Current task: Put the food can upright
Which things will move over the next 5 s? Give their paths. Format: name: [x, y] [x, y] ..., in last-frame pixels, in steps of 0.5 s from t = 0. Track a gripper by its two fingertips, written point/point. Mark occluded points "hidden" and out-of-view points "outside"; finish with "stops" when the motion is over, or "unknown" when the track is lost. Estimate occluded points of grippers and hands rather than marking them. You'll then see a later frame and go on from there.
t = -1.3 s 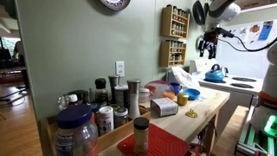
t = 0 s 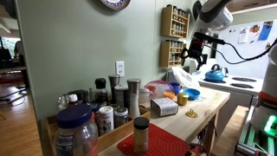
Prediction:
rectangular metal food can: [164, 107] [164, 107] [164, 107] [164, 107] [164, 107] [164, 107] [164, 107] [163, 107] [164, 106] [165, 104] [170, 101]
gripper: [197, 71]/[183, 67] [197, 73]/[181, 69] [188, 86]/[172, 82] [182, 89]/[167, 84] [180, 96]/[169, 91] [177, 101]/[168, 97] [174, 104]/[167, 101] [172, 104]/[166, 102] [173, 103]/[167, 101] [172, 97]/[166, 95] [177, 91]/[170, 89]

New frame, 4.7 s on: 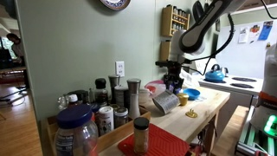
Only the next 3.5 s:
rectangular metal food can: [166, 102] [174, 101] [174, 101] [172, 103] [169, 104] stops
gripper: [174, 94]/[167, 92] [179, 90]/[172, 88] [179, 90]/[172, 87] [175, 90]/[168, 87] [171, 92]/[163, 88] [171, 80]/[160, 76] [179, 67]/[164, 67] [183, 59]/[167, 61]

